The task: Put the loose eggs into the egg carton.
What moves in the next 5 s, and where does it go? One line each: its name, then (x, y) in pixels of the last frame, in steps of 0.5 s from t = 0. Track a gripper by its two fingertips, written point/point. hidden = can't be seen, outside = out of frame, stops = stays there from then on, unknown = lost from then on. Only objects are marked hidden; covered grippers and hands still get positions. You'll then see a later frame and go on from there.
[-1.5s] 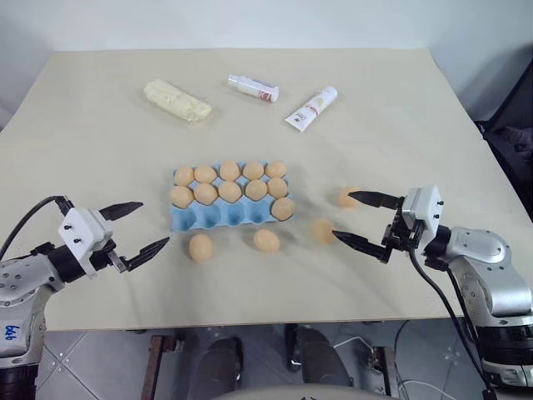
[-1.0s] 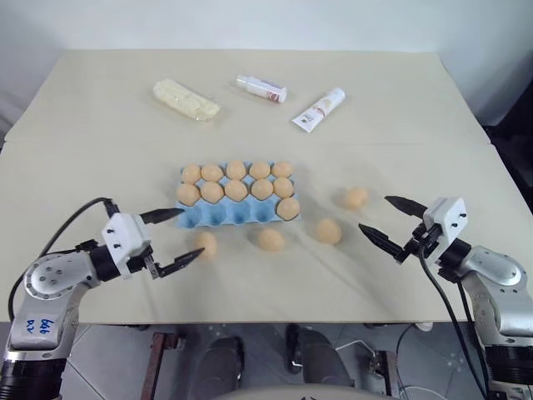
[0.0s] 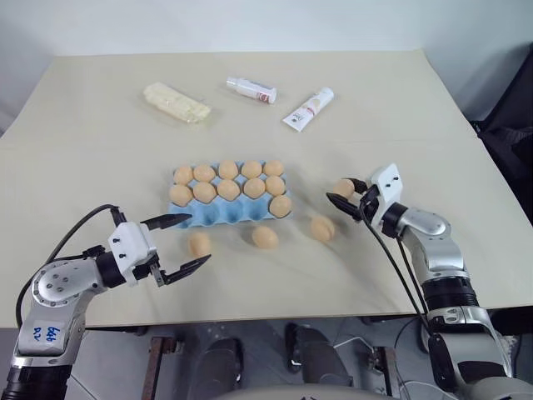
brown egg: (344, 189) (312, 197) (281, 205) (261, 210) (260, 209) (259, 209) (254, 210) hidden (256, 210) hidden hidden
brown egg: (322, 228) (325, 229) (327, 230) (325, 231) (325, 230) (315, 225) (267, 204) (209, 212) (207, 215) stops
left gripper: (192, 216)/(212, 255) (190, 220)/(210, 258) (188, 225)/(208, 260) (198, 221)/(216, 256) (203, 214)/(220, 250) (186, 218)/(206, 253) (155, 216)/(182, 245) (143, 226)/(173, 251) (151, 218)/(180, 244) (140, 229)/(169, 254) (134, 234)/(165, 259)
right gripper: (344, 179)/(326, 193) (339, 185)/(321, 207) (335, 191)/(317, 221) (362, 204)/(341, 238) (368, 218)/(347, 247) (312, 210)/(300, 233) (262, 188)/(253, 212) (221, 188)/(210, 219) (262, 186)/(249, 224) (227, 189)/(214, 227) (207, 200)/(198, 231)

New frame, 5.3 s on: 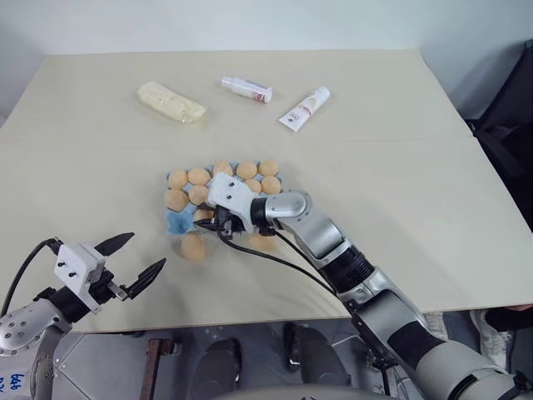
brown egg: (203, 217) (202, 219) (201, 220) (200, 221) (200, 220) (201, 219) (207, 212) (213, 205) (230, 213) stops
brown egg: (193, 248) (179, 254) (169, 259) (173, 257) (173, 257) (173, 258) (173, 258) (173, 258) (176, 257) (179, 255) (179, 254)
left gripper: (135, 233)/(167, 258) (136, 229)/(167, 254) (140, 228)/(171, 254) (140, 227)/(171, 252) (140, 226)/(171, 251) (140, 224)/(171, 249) (140, 225)/(171, 250) (140, 225)/(171, 250) (142, 222)/(173, 248) (164, 223)/(189, 253) (170, 226)/(193, 257)
right gripper: (197, 207)/(193, 223) (198, 205)/(197, 208) (195, 208)/(192, 227) (190, 211)/(188, 221) (190, 208)/(187, 226) (196, 205)/(191, 235) (202, 199)/(197, 223) (209, 192)/(204, 211) (237, 183)/(230, 215) (309, 209)/(296, 246) (314, 228)/(300, 261)

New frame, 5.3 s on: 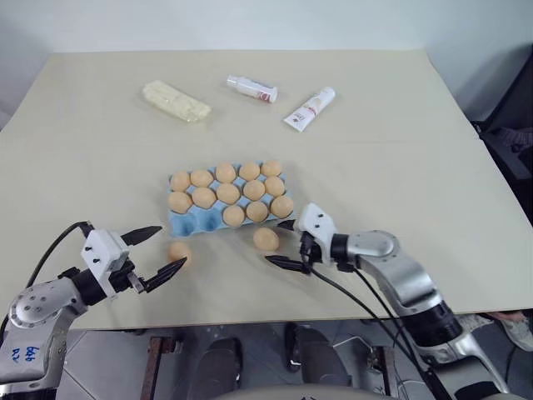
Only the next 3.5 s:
brown egg: (266, 239) (248, 227) (205, 218) (207, 219) (206, 218) (207, 218) stops
brown egg: (180, 254) (177, 254) (178, 255) (178, 255) (178, 254) (177, 252) (165, 227) (185, 220)
left gripper: (162, 227)/(187, 257) (147, 227)/(175, 256) (141, 233)/(171, 259) (124, 244)/(155, 269) (157, 241)/(185, 265) (169, 242)/(198, 253) (157, 214)/(187, 229) (174, 198)/(200, 223)
right gripper: (277, 224)/(265, 257) (254, 220)/(242, 239) (207, 202)/(197, 228) (277, 205)/(271, 249) (298, 212)/(291, 255) (297, 214)/(289, 258) (294, 220)/(286, 264) (292, 214)/(283, 258)

